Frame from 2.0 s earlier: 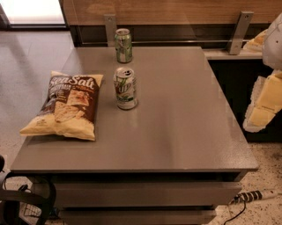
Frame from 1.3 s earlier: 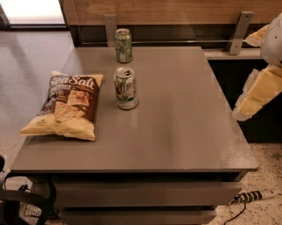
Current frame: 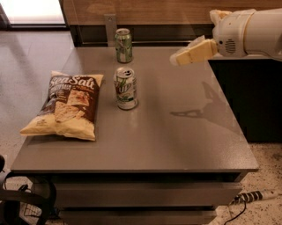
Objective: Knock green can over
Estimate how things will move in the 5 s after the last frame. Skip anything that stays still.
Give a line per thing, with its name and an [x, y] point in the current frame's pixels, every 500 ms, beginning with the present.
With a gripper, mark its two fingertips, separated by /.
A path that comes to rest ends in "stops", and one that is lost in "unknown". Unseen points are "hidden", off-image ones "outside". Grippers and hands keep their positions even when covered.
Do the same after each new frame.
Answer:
robot gripper: [173, 60]/[212, 13] [166, 55]/[205, 9] [163, 56]/[201, 11] [154, 54]/[189, 17] [145, 56]/[179, 24] [136, 57]/[168, 29] [125, 55]/[155, 31] [117, 54]/[147, 30] [112, 54]/[142, 30] [110, 50]/[131, 33] [112, 46]/[120, 36]

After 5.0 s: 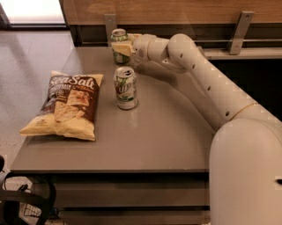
green soda can: [120, 47] [120, 47] [119, 47] [121, 44] [127, 38] [131, 35] [136, 35] [140, 45] [143, 58] [140, 61] [140, 62]
robot gripper: [112, 46]/[120, 36] [112, 46]/[119, 37] [111, 46]/[119, 37] [113, 43]/[120, 34] [118, 39]/[125, 30] [121, 37]/[128, 28] [126, 37]/[132, 27] [130, 48]/[135, 38] [133, 61]/[138, 50] [131, 67]/[136, 55] [130, 69]/[135, 57]

